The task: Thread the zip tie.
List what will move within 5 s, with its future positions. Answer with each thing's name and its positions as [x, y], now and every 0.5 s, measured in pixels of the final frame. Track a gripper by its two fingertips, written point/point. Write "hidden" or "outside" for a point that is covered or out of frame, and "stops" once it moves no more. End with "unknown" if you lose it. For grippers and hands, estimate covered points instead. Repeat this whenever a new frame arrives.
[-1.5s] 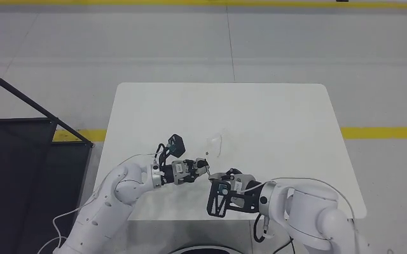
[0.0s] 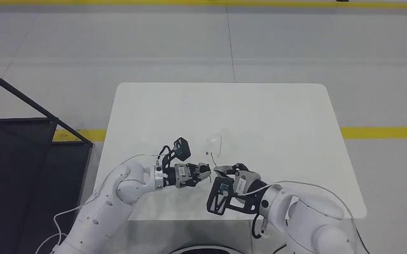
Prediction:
black zip tie: [214, 163] [213, 170] [212, 176] [212, 177] [212, 178] [213, 178] [214, 177] [216, 174] stops
robot's right gripper: [216, 169]/[216, 169] [215, 179]/[215, 178] [214, 184]/[214, 184] [213, 185]/[213, 185] [213, 186]/[213, 186] [214, 185]/[214, 185] [216, 182]/[216, 182] [218, 176]/[219, 176] [221, 171]/[221, 170] [221, 175]/[221, 174] [218, 178]/[218, 177]

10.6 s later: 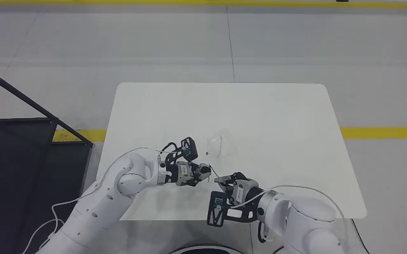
black zip tie: [216, 173] [214, 170] [210, 166] [208, 159] [208, 157] [208, 163] [209, 164] [205, 169] [203, 175] [201, 181] [200, 186]
black zip tie: [209, 174] [209, 173] [209, 169] [207, 160] [207, 157] [208, 163] [209, 164] [211, 166] [210, 170] [208, 175] [207, 180]
robot's left gripper: [212, 173]/[212, 173] [211, 172]/[212, 173] [211, 172]/[212, 172] [209, 158]/[209, 158] [211, 156]/[211, 156] [211, 161]/[212, 161] [211, 162]/[211, 162] [209, 157]/[214, 169] [193, 152]/[200, 185] [190, 152]/[186, 177] [196, 156]/[190, 176]
robot's right gripper: [217, 179]/[218, 179] [216, 174]/[216, 174] [215, 174]/[215, 173] [211, 194]/[226, 157] [212, 203]/[232, 159] [204, 191]/[221, 158] [208, 171]/[208, 170] [209, 169]/[209, 169] [211, 172]/[211, 172] [206, 184]/[206, 184] [204, 183]/[204, 183]

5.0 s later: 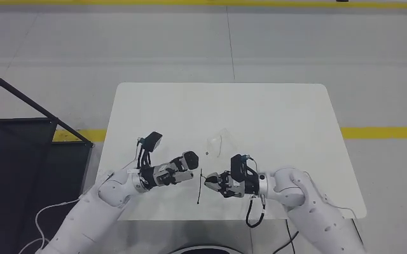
black zip tie: [200, 186] [199, 186] [199, 183] [197, 171] [195, 165] [193, 162] [194, 164] [203, 165] [211, 149] [220, 143] [227, 144]
black zip tie: [207, 180] [206, 179] [206, 179] [204, 177] [205, 173] [209, 173] [217, 175] [221, 176] [220, 167] [224, 162] [229, 161]
robot's left gripper: [196, 156]/[190, 176] [202, 162]/[199, 170] [203, 165]/[202, 167] [199, 162]/[199, 162] [195, 157]/[195, 157] [193, 156]/[193, 156] [189, 155]/[189, 156] [188, 156]/[188, 156] [180, 144]/[175, 155] [173, 145]/[166, 158] [173, 145]/[166, 158]
robot's right gripper: [204, 183]/[204, 183] [203, 183]/[203, 183] [203, 184]/[203, 183] [203, 183]/[203, 182] [206, 181]/[206, 181] [211, 180]/[210, 180] [219, 182]/[219, 182] [225, 187]/[225, 187] [218, 179]/[218, 178] [234, 165]/[235, 165] [234, 167]/[234, 167]

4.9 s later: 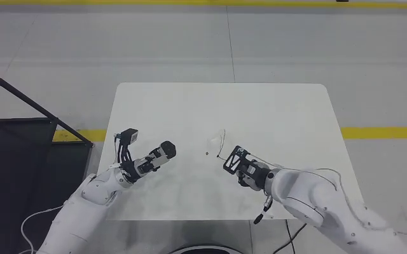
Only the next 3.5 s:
black zip tie: [223, 143] [240, 146] [223, 139] [221, 135] [222, 133] stops
black zip tie: [226, 161] [242, 161] [226, 155] [224, 150] [226, 148] stops
robot's right gripper: [233, 167]/[234, 167] [253, 168]/[253, 168] [239, 157]/[239, 156] [234, 151]/[235, 151] [231, 152]/[234, 148] [228, 154]/[235, 145] [230, 158]/[251, 139] [233, 165]/[271, 137]

